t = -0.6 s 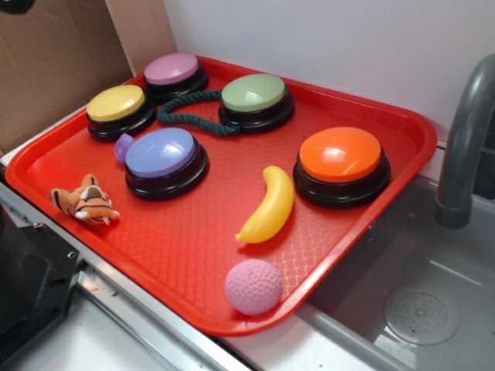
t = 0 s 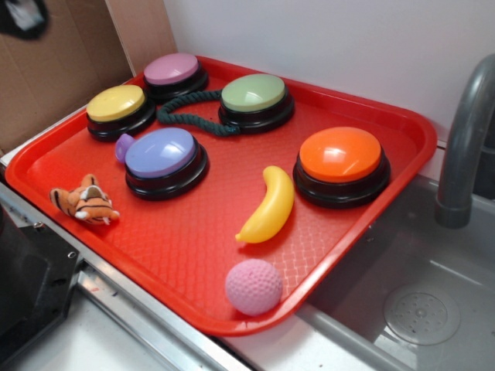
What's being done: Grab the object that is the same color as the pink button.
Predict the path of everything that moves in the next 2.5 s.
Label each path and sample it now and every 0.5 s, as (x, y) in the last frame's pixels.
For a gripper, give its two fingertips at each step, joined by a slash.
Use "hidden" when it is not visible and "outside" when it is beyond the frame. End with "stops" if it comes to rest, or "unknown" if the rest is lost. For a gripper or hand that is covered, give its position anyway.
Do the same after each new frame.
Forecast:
pink dimpled ball: (254, 287) (254, 287) (254, 287) (238, 281) (222, 275) (138, 161)
robot's right gripper: (6, 25)/(44, 38) (122, 149)/(166, 166) (215, 250)/(271, 273) (241, 287)/(285, 305) (225, 265)/(258, 281) (130, 136)/(157, 155)

